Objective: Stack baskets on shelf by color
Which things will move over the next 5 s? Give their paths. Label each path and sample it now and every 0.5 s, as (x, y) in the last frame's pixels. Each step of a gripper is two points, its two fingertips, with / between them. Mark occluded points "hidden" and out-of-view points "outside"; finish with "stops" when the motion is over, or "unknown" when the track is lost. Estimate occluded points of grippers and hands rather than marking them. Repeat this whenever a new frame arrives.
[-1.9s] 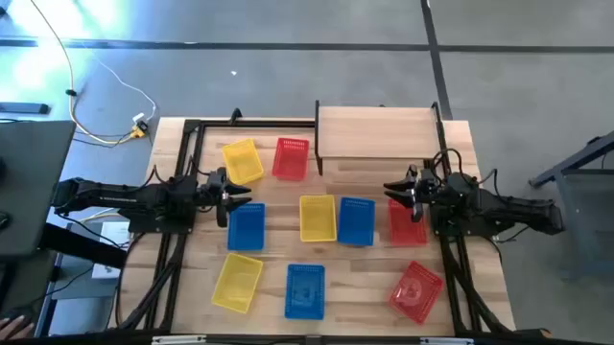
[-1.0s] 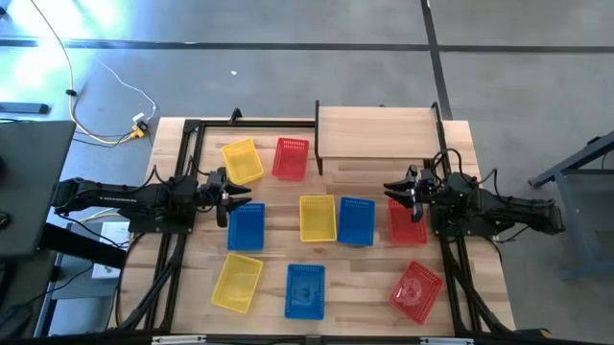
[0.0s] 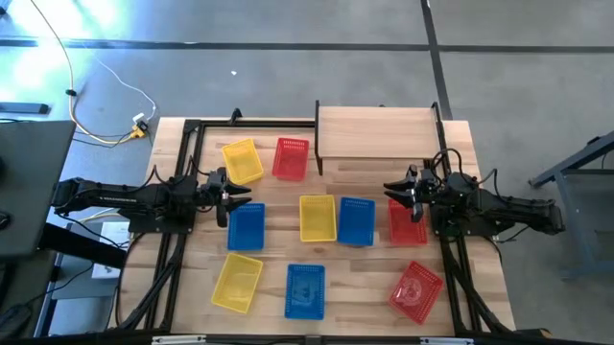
robot's left gripper: (252, 192)/(253, 199) (251, 189)/(253, 196) (249, 175)/(249, 176) (243, 150)/(244, 151) (267, 151)/(270, 151) (296, 173)/(299, 173) (302, 198)/(306, 198) (300, 208)/(304, 208) (302, 199)/(307, 200) (297, 201)/(303, 202) (298, 208)/(303, 209)

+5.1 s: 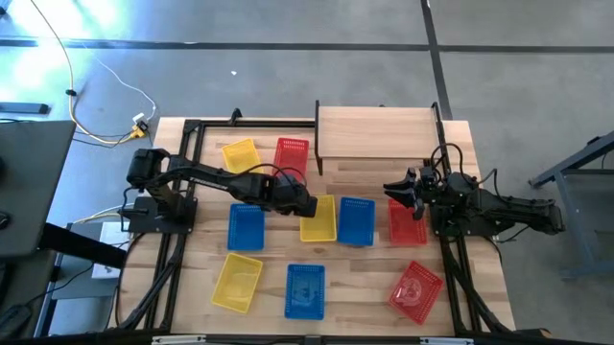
yellow plastic basket: (318, 218) (318, 218) (315, 219) (319, 199) (324, 179) (323, 127) (326, 115) (332, 126) (333, 128) stops
robot's left gripper: (297, 207)/(303, 208) (298, 211)/(304, 212) (300, 212)/(301, 213) (304, 208)/(304, 208) (313, 173)/(313, 173) (309, 119)/(309, 119) (312, 112)/(312, 112) (318, 122)/(318, 122) stops

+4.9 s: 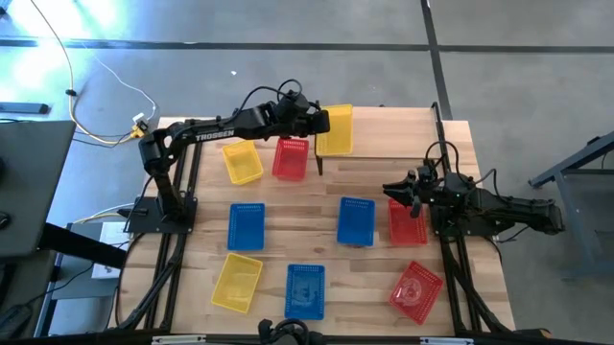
robot's left gripper: (320, 126)/(321, 126) (321, 124)/(323, 124) (320, 123)/(323, 122) (320, 120)/(323, 120) (319, 119)/(321, 119) (308, 141)/(308, 141) (302, 162)/(303, 163) (301, 166)/(301, 167) stops
robot's right gripper: (383, 191)/(383, 187) (383, 191)/(383, 188) (383, 191)/(383, 188) (385, 190)/(384, 186) (395, 187)/(393, 183) (396, 185)/(395, 180) (386, 198)/(386, 193) (374, 227)/(374, 221) (365, 244)/(365, 238) (378, 251)/(378, 245) (393, 259)/(394, 254)

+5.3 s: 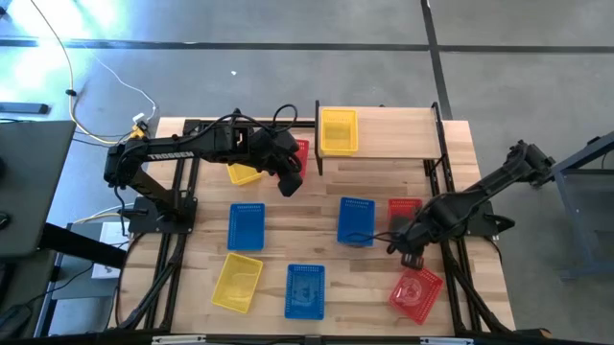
red plastic basket: (407, 221) (407, 221) (407, 221) (407, 220) (402, 218) (397, 216) (395, 208) (404, 179) (412, 150) (420, 127) (420, 131)
robot's right gripper: (406, 247)/(407, 241) (408, 246)/(409, 239) (406, 248)/(407, 242) (406, 244)/(407, 239) (406, 247)/(406, 246) (396, 247)/(396, 247) (392, 223)/(392, 223) (403, 188)/(403, 188) (415, 161)/(415, 161) (422, 148)/(422, 148) (421, 149)/(421, 149)

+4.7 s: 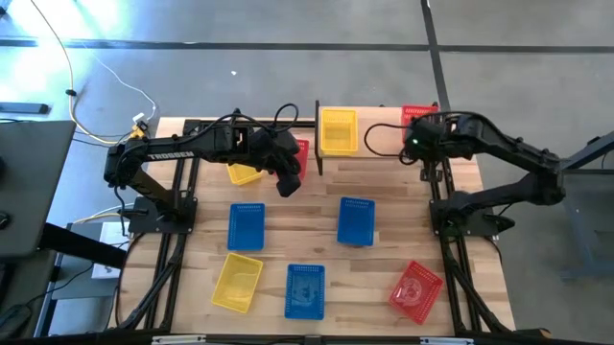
robot's left gripper: (299, 167)/(300, 168) (299, 167)/(300, 168) (299, 167)/(300, 168) (299, 167)/(300, 168) (299, 167)/(300, 169) (307, 173)/(310, 179) (323, 192)/(324, 199) (300, 189)/(301, 195) (282, 188)/(283, 195) (262, 191)/(263, 198) (260, 196)/(260, 202)
robot's right gripper: (421, 150)/(421, 150) (421, 149)/(421, 149) (420, 150)/(420, 149) (420, 151)/(420, 148) (415, 143)/(416, 139) (409, 151)/(412, 147) (404, 156)/(407, 153) (387, 189)/(389, 186) (369, 219)/(371, 216) (358, 242)/(359, 234) (357, 250)/(358, 242)

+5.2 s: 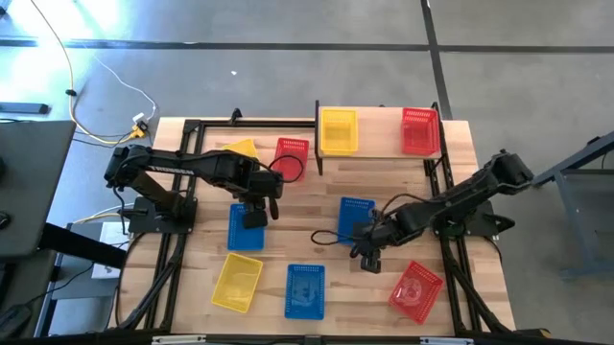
blue plastic basket: (356, 221) (357, 224) (358, 227) (358, 208) (366, 171) (384, 135) (383, 129) (380, 132) stops
robot's left gripper: (260, 196)/(260, 203) (260, 196)/(261, 203) (261, 196)/(262, 203) (261, 196)/(262, 203) (261, 196)/(262, 203) (261, 196)/(262, 203) (261, 196)/(262, 203) (261, 196)/(262, 203) (261, 196)/(262, 203) (260, 197)/(261, 204) (248, 182)/(251, 188)
robot's right gripper: (357, 252)/(358, 244) (359, 251)/(359, 250) (362, 246)/(362, 246) (369, 231)/(369, 231) (378, 194)/(378, 194) (394, 158)/(394, 158) (391, 152)/(391, 152) (386, 154)/(386, 154) (386, 154)/(386, 154) (386, 155)/(387, 149) (385, 161)/(386, 155)

